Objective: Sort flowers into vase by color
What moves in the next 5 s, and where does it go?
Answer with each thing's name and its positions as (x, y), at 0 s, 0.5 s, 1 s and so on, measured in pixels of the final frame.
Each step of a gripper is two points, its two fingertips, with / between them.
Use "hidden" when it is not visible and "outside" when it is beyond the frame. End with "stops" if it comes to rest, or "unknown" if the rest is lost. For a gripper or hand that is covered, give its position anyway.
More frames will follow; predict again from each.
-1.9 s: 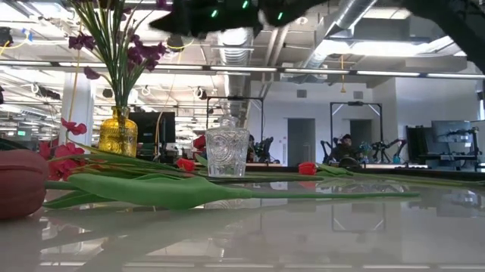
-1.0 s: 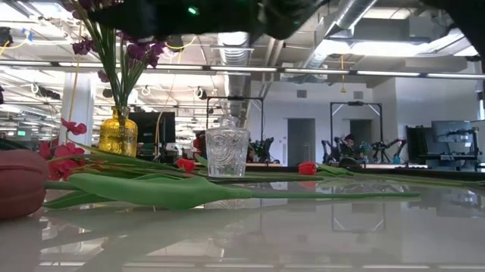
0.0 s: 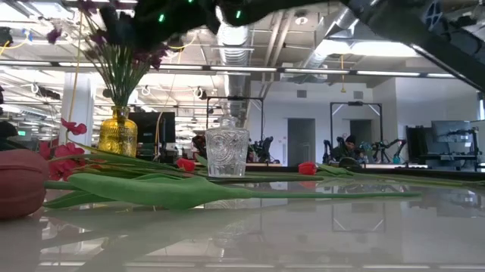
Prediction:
dark red tulip: (178, 190) (178, 190) (178, 190) (178, 190) (178, 190) (178, 191) (180, 192) (183, 133) (186, 74) (182, 25) (163, 19)
robot's left gripper: outside outside outside outside outside outside (43, 17)/outside outside outside outside outside
robot's right gripper: (115, 40)/(115, 40) (177, 18)/(177, 18) (243, 6)/(243, 6) (248, 31)/(247, 32) (286, 115)/(282, 116) (292, 163)/(274, 162) (326, 217)/(316, 214) (323, 157)/(323, 157) outside outside outside

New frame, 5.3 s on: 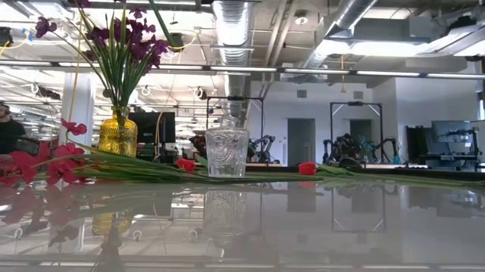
yellow glass vase: (118, 136) (118, 136) (118, 136) (118, 136) (118, 136) (118, 136) (119, 136) (120, 136) (121, 137) (137, 138) (152, 138)
purple flower bunch: (116, 66) (116, 66) (116, 66) (116, 66) (116, 67) (117, 67) (118, 68) (119, 69) (121, 69) (138, 69) (155, 68)
dark red tulip: (161, 20) (171, 14) (150, 14) (129, 15) (127, 18) (128, 22) (130, 30) (132, 40) (134, 49) (145, 60) (155, 68)
robot's left gripper: outside outside outside outside (143, 21)/(143, 21) (140, 25)/(140, 25) (139, 53)/(139, 53) (141, 62)/(141, 62) (137, 69)/(137, 69) (137, 87)/(137, 87) (137, 74)/(139, 75)

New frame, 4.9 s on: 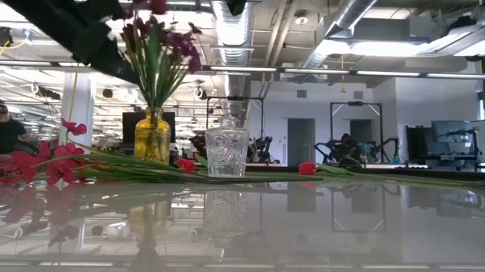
dark red tulip: hidden hidden hidden hidden hidden hidden hidden (72, 74) (78, 48) (83, 11) hidden
robot's left gripper: (138, 80)/(140, 80) (118, 59)/(110, 49) outside outside outside outside outside outside outside outside outside
robot's right gripper: outside outside outside outside/(187, 0) outside outside outside outside outside (297, 39)/(278, 51) (295, 87)/(281, 89)

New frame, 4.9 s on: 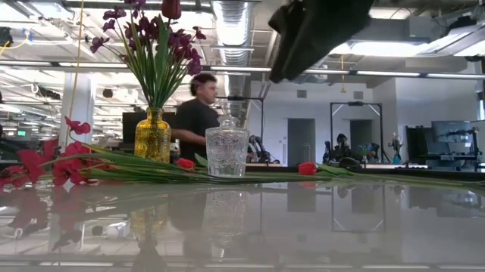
dark red tulip: hidden hidden (130, 17) (138, 18) (148, 19) (146, 22) (140, 26) (139, 31) (140, 39) (142, 42) (144, 44)
robot's left gripper: outside outside (177, 4)/(177, 4) (178, 28)/(178, 28) (178, 37)/(178, 37) (173, 43)/(173, 43) (155, 37)/(155, 37) (141, 16)/(141, 16) (146, 36)/(146, 36) (144, 33)/(144, 33) (147, 44)/(147, 44)
robot's right gripper: (289, 77)/(276, 80) (303, 104)/(288, 105) (307, 76)/(300, 81) (310, 66)/(304, 71) (310, 66)/(304, 71) (309, 65)/(304, 72) (304, 59)/(299, 66) (302, 59)/(297, 66) (297, 52)/(293, 60) stops

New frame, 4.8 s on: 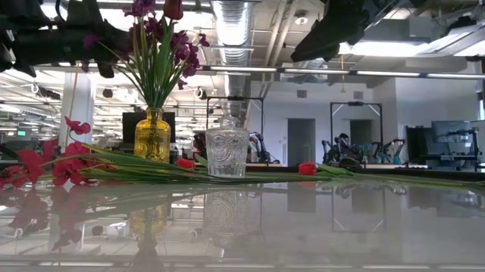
yellow glass vase: (152, 138) (157, 138) (159, 138) (160, 138) (158, 138) (158, 139) (163, 140) stops
purple flower bunch: (152, 68) (154, 69) (155, 70) (155, 70) (154, 72) (148, 78) (151, 77) (155, 76) (159, 74) stops
dark red tulip: (161, 70) (166, 70) (169, 70) (173, 71) (172, 72) (177, 78) stops
dark red tulip: (142, 42) (147, 46) (150, 51) (153, 56) (153, 60) (155, 76) (154, 79) (159, 76) stops
robot's left gripper: (146, 39)/(146, 39) (149, 54)/(149, 54) (152, 67)/(152, 67) (154, 70)/(154, 70) (156, 81)/(156, 81) (160, 93)/(160, 93) (157, 91)/(158, 87) (142, 75)/(145, 70) (133, 34)/(138, 31) outside outside
robot's right gripper: (297, 52)/(292, 59) (296, 51)/(292, 58) (277, 78)/(273, 83) (272, 70)/(270, 75) (272, 70)/(269, 75) (273, 70)/(270, 75) (273, 71)/(270, 76) (275, 73)/(272, 78) (301, 84)/(298, 88) (304, 123)/(304, 126) (361, 133)/(353, 138)

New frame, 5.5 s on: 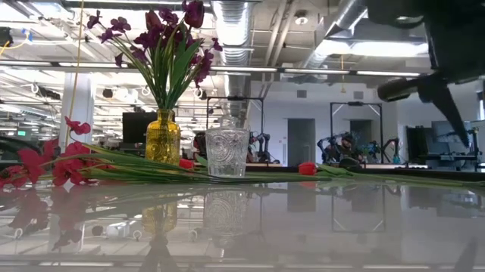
red flower bunch: (451, 181) (451, 181) hidden hidden (249, 26) (231, 38) (236, 48) (240, 57) (244, 69) stops
robot's left gripper: outside outside outside outside (106, 31)/(93, 20) (99, 27)/(83, 16) (97, 25)/(80, 13) (101, 25)/(86, 13) (99, 31)/(84, 19) (98, 78)/(83, 71) (86, 84)/(69, 74)
robot's right gripper: outside/(469, 146) outside/(482, 187) outside (360, 9)/(360, 9) (254, 11)/(254, 12) (230, 36)/(230, 36) (233, 58)/(233, 58) (237, 72)/(238, 76) (275, 99)/(271, 112) (322, 109)/(311, 124) (315, 65)/(299, 89)

